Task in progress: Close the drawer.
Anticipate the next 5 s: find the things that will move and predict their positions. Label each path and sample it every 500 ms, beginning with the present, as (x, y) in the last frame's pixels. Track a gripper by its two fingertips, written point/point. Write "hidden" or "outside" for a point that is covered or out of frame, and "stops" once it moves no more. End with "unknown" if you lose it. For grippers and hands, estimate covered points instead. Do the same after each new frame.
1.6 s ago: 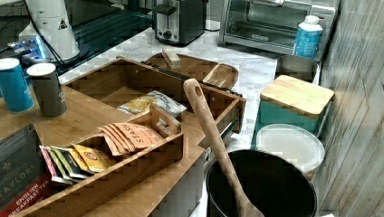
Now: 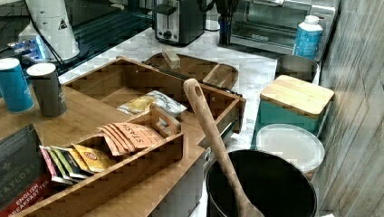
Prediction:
wooden drawer with black handle: (155, 106) (155, 106) (149, 110) (135, 120) (121, 130) (108, 139) (103, 143) (98, 147) stops
black robot gripper: (222, 45)/(227, 46) (203, 66)/(207, 67) (186, 82)/(191, 83) (173, 91)/(178, 93) (160, 101)/(166, 103) (149, 109)/(155, 111) (143, 112)/(149, 114) (138, 114)/(145, 117) stops

